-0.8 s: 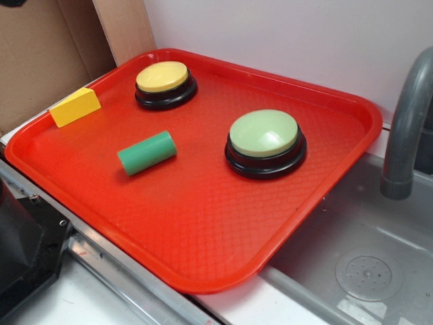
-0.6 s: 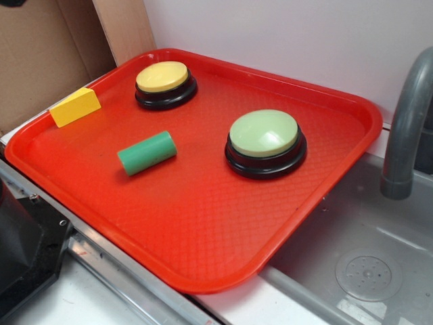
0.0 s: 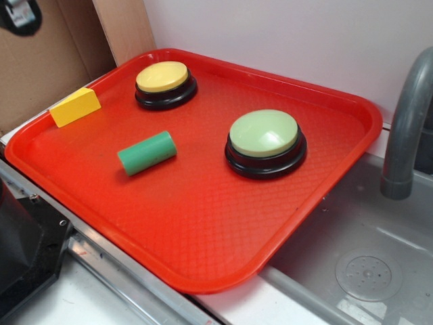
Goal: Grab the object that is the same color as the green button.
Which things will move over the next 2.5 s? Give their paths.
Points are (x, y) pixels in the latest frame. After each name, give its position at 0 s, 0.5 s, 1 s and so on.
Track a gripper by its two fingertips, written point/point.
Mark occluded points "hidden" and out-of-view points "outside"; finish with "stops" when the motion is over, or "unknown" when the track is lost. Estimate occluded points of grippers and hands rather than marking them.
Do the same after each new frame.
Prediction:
green cylinder: (147, 153) (147, 153) (147, 153) (147, 153) (144, 153) (117, 110)
robot's right gripper: (11, 17)/(39, 30) (61, 66)/(82, 85) (118, 113)/(140, 140) (148, 149)/(169, 175) (145, 151)/(162, 171) (106, 99)/(130, 113)

